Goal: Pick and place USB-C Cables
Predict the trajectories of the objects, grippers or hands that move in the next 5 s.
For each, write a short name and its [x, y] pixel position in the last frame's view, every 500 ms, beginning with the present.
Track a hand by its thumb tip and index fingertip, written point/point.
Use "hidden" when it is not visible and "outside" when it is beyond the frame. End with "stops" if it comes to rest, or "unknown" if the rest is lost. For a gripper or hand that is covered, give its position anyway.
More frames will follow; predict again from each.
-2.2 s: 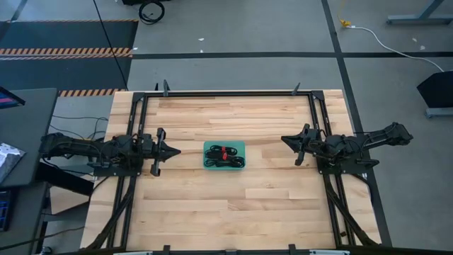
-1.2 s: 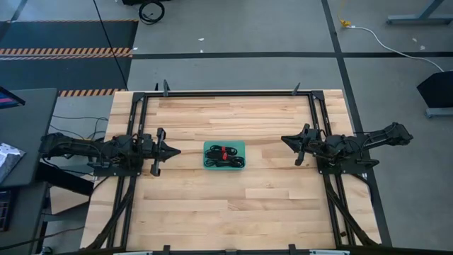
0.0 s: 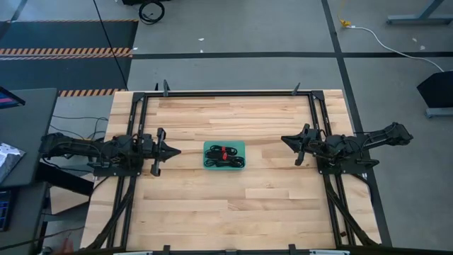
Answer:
human hand: [57, 250]/[67, 239] outside outside outside outside outside [14, 254]/[24, 239] outside outside [0, 252]/[6, 242] [0, 252]/[9, 242]

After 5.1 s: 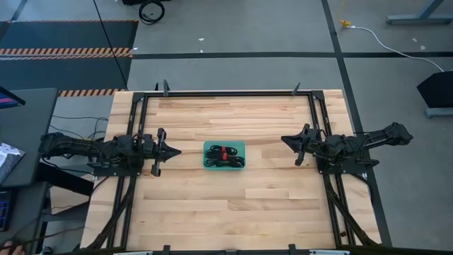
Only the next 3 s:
human hand: [0, 251]/[9, 242] [0, 254]/[6, 249] stops

